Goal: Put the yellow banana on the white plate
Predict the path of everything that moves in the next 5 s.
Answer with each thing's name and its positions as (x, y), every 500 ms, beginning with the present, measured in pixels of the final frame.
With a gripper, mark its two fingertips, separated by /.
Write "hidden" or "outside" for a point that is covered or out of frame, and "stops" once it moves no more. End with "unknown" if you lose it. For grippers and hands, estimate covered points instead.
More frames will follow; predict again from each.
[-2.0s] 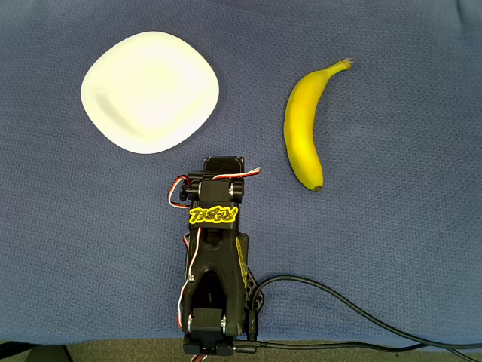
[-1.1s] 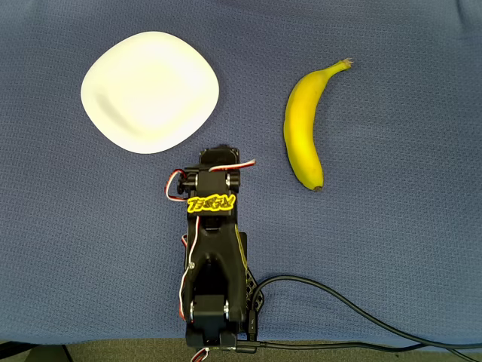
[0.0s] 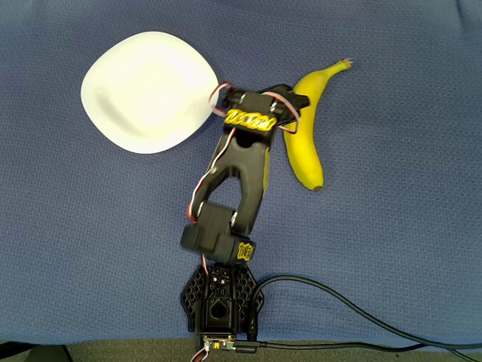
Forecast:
yellow banana: (304, 124) (304, 124) (304, 124) (304, 124) (304, 124) (304, 123) (306, 123) (306, 123) (294, 111) (263, 100) (222, 89)
black robot gripper: (276, 106)/(308, 100) (286, 108)/(341, 112) (300, 113)/(355, 132) (282, 110)/(334, 123) (285, 113)/(338, 127) (285, 115)/(333, 131) (288, 117)/(323, 128) (288, 117)/(316, 126) (275, 106)/(304, 113) (243, 102)/(273, 98) (203, 95)/(234, 84)

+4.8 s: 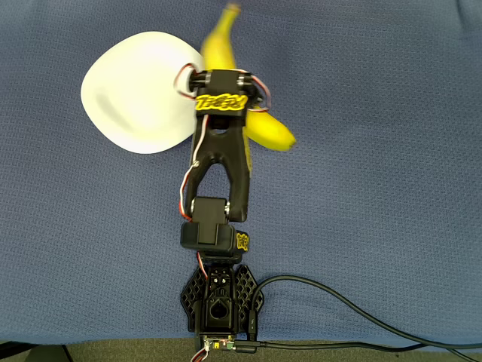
yellow banana: (233, 90) (206, 87) (180, 79) (155, 74) (151, 82) (150, 89) (150, 90) (157, 95) (155, 95) (148, 92) (152, 97)
black robot gripper: (213, 97)/(244, 85) (187, 93)/(218, 82) (160, 85)/(192, 74) (136, 83)/(167, 70) (132, 89)/(162, 77) (131, 94)/(160, 82) (132, 93)/(159, 83) (139, 97)/(165, 88) (137, 98)/(162, 88) (130, 96)/(156, 86) (130, 95)/(166, 89)

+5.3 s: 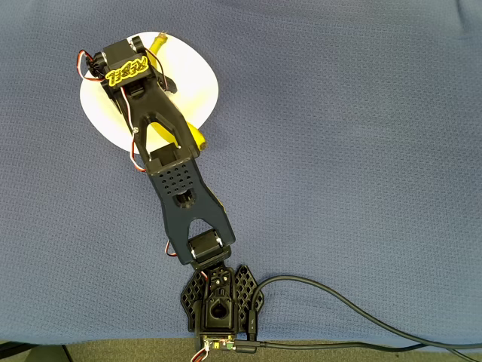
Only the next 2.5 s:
black robot gripper: (130, 95)/(175, 90) (127, 82)/(163, 78) (151, 63)/(160, 53) (190, 98)/(191, 91) (215, 139)/(220, 137) (218, 145)/(224, 143)

